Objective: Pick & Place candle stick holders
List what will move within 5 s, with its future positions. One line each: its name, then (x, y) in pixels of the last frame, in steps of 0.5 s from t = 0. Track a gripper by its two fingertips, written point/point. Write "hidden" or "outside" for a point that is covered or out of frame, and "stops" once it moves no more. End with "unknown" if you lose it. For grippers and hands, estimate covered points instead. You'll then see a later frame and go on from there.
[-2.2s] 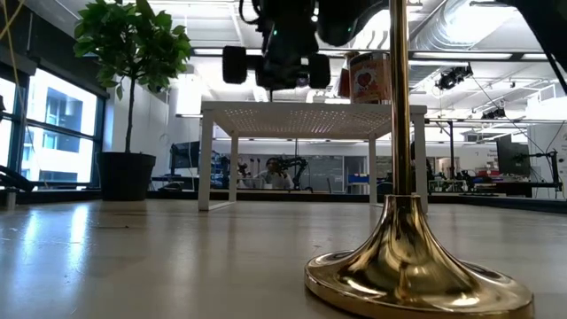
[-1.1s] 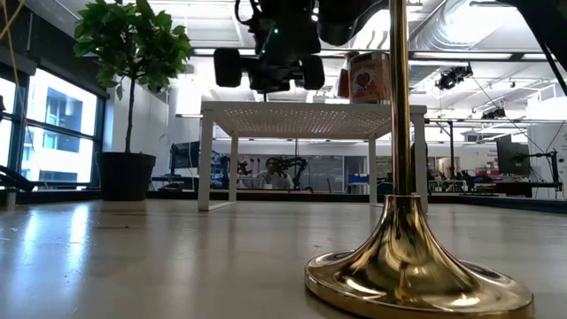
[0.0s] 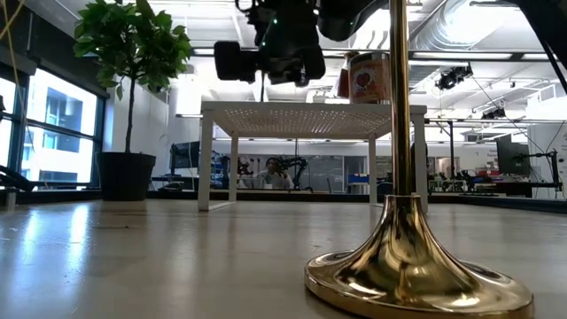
robot's right gripper: (250, 80)/(270, 81) (252, 52)/(275, 52) (266, 5)/(290, 5) outside outside outside outside outside outside outside outside

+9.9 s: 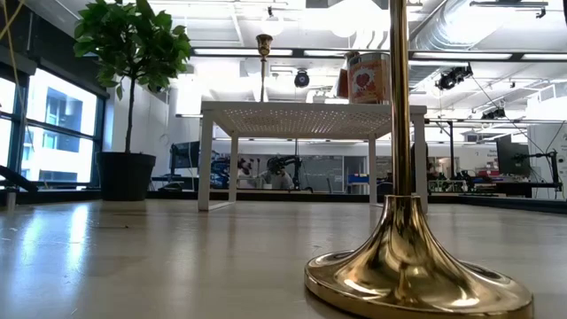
robot's right gripper: outside outside outside outside outside outside outside outside outside outside/(538, 11) outside

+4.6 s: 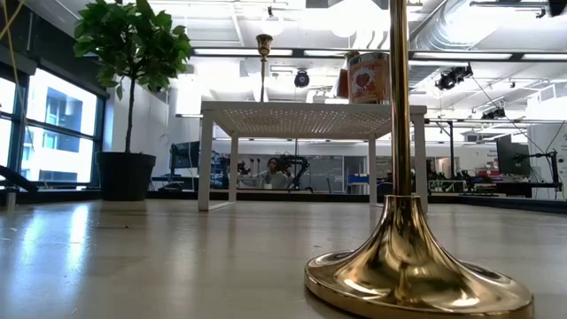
robot's right gripper: outside/(559, 15) outside outside outside outside outside outside outside outside stops

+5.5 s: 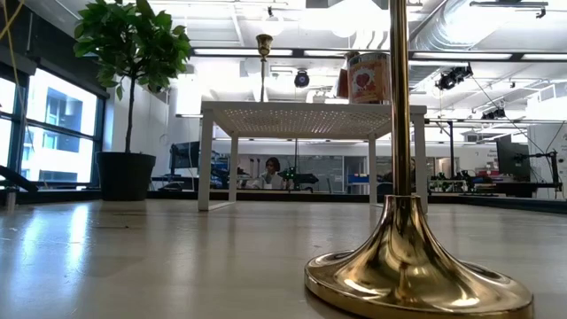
metal tin with paper tag: hidden hidden hidden hidden hidden (509, 5) (403, 2) (344, 2) (330, 19) (318, 38) (315, 58)
robot's right gripper: outside outside outside outside outside outside outside outside outside/(342, 16) (310, 25)/(324, 42) (308, 49)/(324, 61)

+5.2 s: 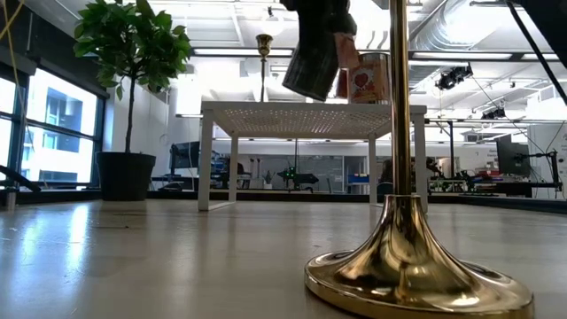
robot's right gripper: (307, 56)/(322, 67) (306, 64)/(321, 75) (303, 65)/(320, 77) (299, 63)/(317, 76) (303, 50)/(320, 64) (312, 2)/(328, 25) outside outside outside outside outside

